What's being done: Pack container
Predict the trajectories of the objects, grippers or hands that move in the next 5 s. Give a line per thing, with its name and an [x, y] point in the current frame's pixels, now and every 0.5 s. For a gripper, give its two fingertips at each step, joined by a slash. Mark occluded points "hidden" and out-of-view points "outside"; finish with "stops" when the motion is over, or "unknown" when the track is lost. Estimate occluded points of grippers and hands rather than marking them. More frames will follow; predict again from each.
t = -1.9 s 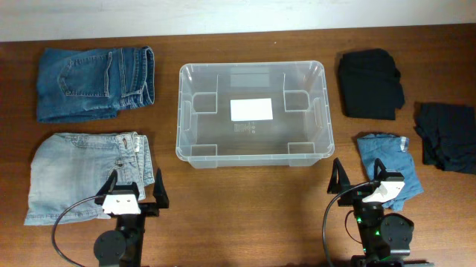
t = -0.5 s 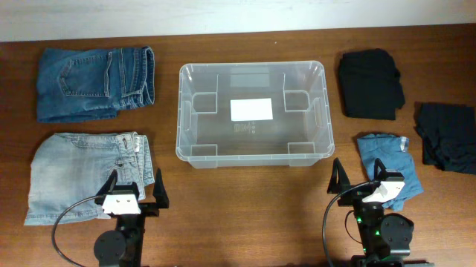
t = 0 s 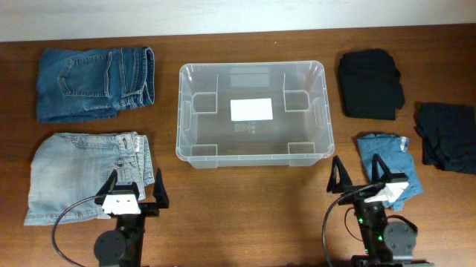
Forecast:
small blue folded garment: [389, 171] [389, 171] [389, 171] [389, 171] [389, 171] [389, 171] [392, 171] [400, 169] stops
robot's right gripper: [337, 155]/[373, 154] [377, 120]/[429, 125] [407, 100]/[446, 116] [398, 136]/[434, 152] [374, 164]/[407, 181] [368, 160]/[385, 167] [363, 168]/[388, 176] [374, 156]/[400, 169] [373, 139]/[409, 146] [377, 150]/[414, 149] [375, 161]/[412, 159]

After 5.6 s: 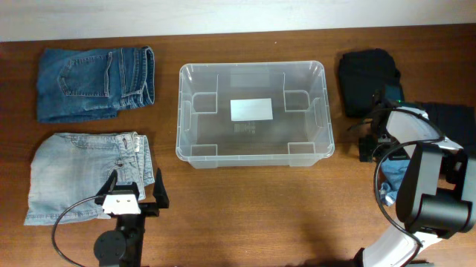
small blue folded garment: [400, 169] [401, 170] [402, 162] [397, 117] [357, 92] [291, 107] [252, 120] [236, 128] [233, 126] [233, 123] [231, 121]
robot's right gripper: [377, 161]/[413, 159] [386, 160]/[406, 162] [398, 161]/[398, 161] [397, 104]/[398, 104] [354, 61]/[354, 61] [270, 73]/[270, 73] [249, 99]/[249, 99] [212, 108]/[229, 112] [225, 98]/[239, 98] [249, 106]/[249, 106] [227, 116]/[227, 116]

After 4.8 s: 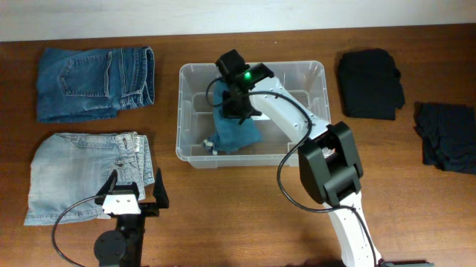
small blue folded garment: [233, 121] [227, 122] [223, 123] [223, 123] [222, 123] stops
robot's right gripper: [238, 114]/[238, 114] [219, 121]/[219, 121] [213, 129]/[213, 129] [260, 101]/[260, 101] [245, 121]/[245, 121] [234, 131]/[234, 131] [241, 113]/[241, 113] [222, 139]/[222, 139] [216, 130]/[216, 130] [212, 112]/[212, 112] [217, 116]/[217, 116]

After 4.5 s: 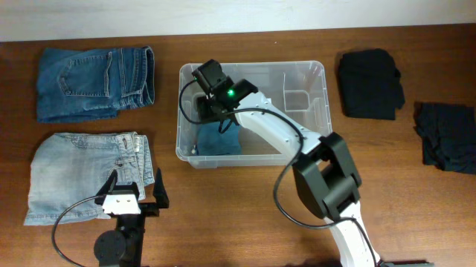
robot's right gripper: [212, 112]/[212, 112] [217, 116]/[217, 116] [220, 129]/[220, 129] [210, 150]/[211, 150] [225, 105]/[225, 105] [225, 112]/[225, 112] [224, 102]/[225, 102] [328, 45]/[359, 46] [398, 52]/[439, 63] [365, 69]/[370, 69] [368, 88]/[368, 88]

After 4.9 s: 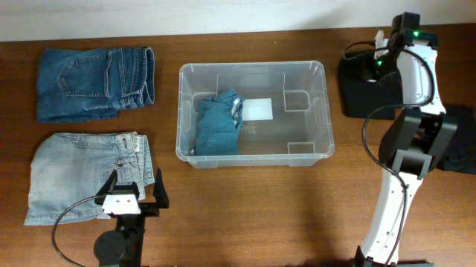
black folded garment: [370, 85] [372, 88] [375, 92] [378, 95] [381, 97] [384, 98] [386, 97] [374, 79] [362, 50] [318, 47] [250, 60]
robot's right gripper: [369, 83]/[369, 83] [369, 101]/[369, 101] [385, 117]/[385, 117] [375, 107]/[393, 108] [362, 113]/[385, 108] [366, 114]/[390, 106] [379, 109]/[387, 106] [374, 95]/[374, 95] [384, 40]/[385, 40] [296, 31]/[296, 31] [251, 55]/[251, 55]

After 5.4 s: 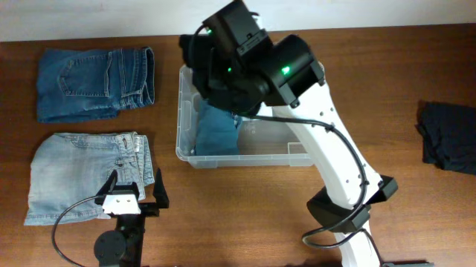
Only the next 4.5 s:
black folded garment: [216, 73] [199, 82] [216, 106] [241, 114] [266, 123] [268, 124] [264, 124] [263, 124] [260, 124] [257, 124]
robot's right gripper: [221, 67]/[221, 67] [197, 73]/[198, 73] [214, 94]/[215, 94] [256, 103]/[256, 103] [268, 111]/[279, 113] [260, 104]/[282, 99] [275, 85]/[289, 83] [265, 122]/[266, 122] [245, 133]/[245, 133] [253, 98]/[257, 98]

